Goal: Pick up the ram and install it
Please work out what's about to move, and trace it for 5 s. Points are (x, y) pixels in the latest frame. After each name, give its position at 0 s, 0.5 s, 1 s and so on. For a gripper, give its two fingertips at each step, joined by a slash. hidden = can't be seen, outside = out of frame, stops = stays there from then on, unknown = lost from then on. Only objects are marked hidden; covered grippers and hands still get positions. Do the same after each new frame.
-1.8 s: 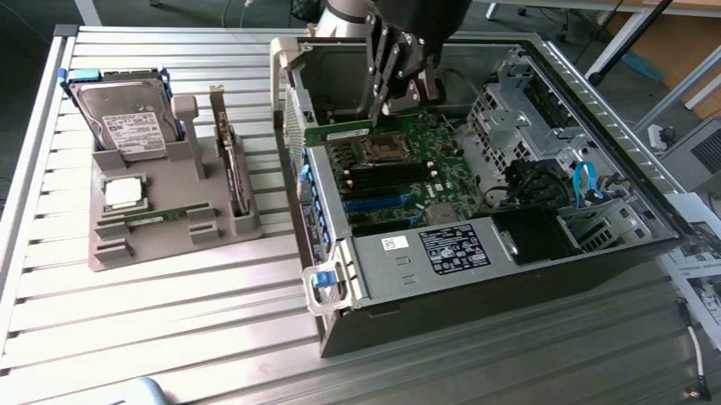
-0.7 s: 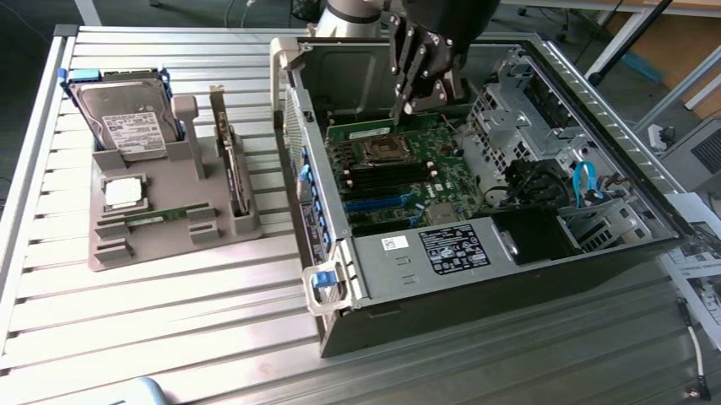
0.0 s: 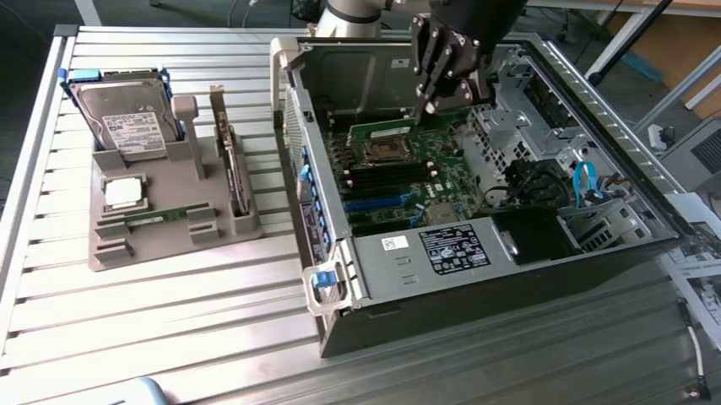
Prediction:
green RAM stick: (402, 126) (416, 125) (425, 125) (425, 125) (425, 124) stops
gripper: (418, 117)/(419, 118) (434, 117)/(435, 118) (443, 116)/(443, 117) stops

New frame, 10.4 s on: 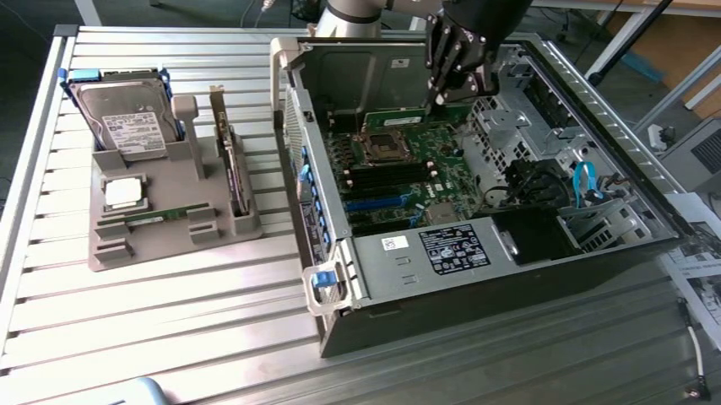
gripper: (431, 109)/(431, 110) (430, 108)/(431, 109) (430, 108)/(431, 109) (430, 108)/(430, 109) (429, 108)/(430, 109) (429, 108)/(430, 109) (429, 108)/(430, 110) (428, 109)/(429, 110) (426, 105)/(426, 106) (423, 100)/(423, 101) (420, 97)/(421, 98)

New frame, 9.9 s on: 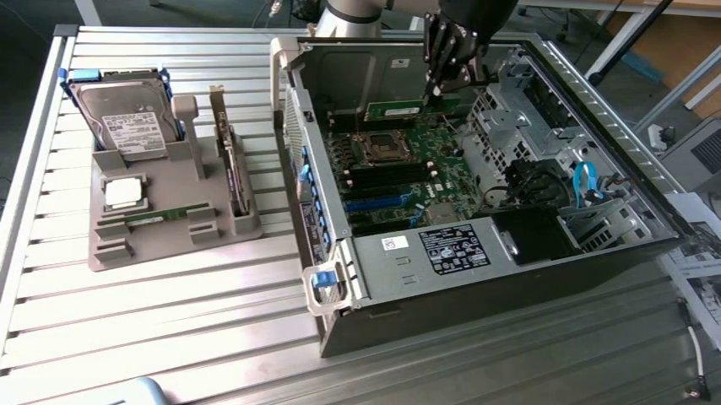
green RAM stick: (413, 108) (413, 109) (412, 110) (411, 113) (410, 114) (409, 116) (408, 119) (407, 122) stops
gripper: (429, 100)/(429, 101) (428, 101)/(429, 102) (427, 103)/(428, 104) (427, 105)/(427, 106) (426, 107)/(427, 108) (425, 110)/(425, 111) (424, 114)/(424, 115) (422, 117)/(423, 118) stops

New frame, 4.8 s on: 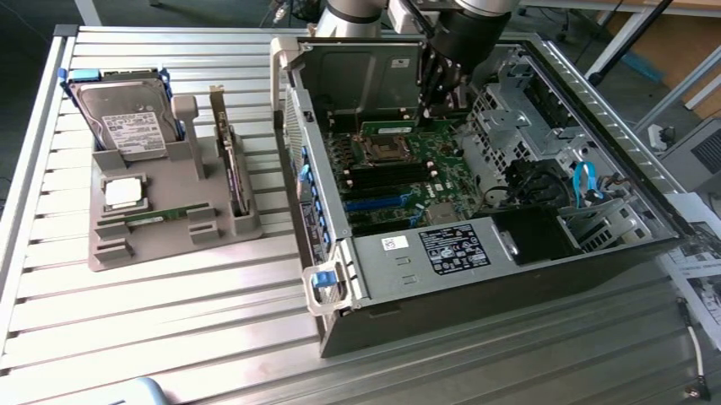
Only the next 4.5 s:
green RAM stick: (406, 126) (406, 127) (405, 130) (403, 135) (402, 139) (401, 143) stops
gripper: (421, 121)/(421, 122) (421, 121)/(421, 122) (420, 123)/(420, 124) (417, 130)/(418, 131) (416, 134)/(416, 135) (413, 140)/(414, 141) stops

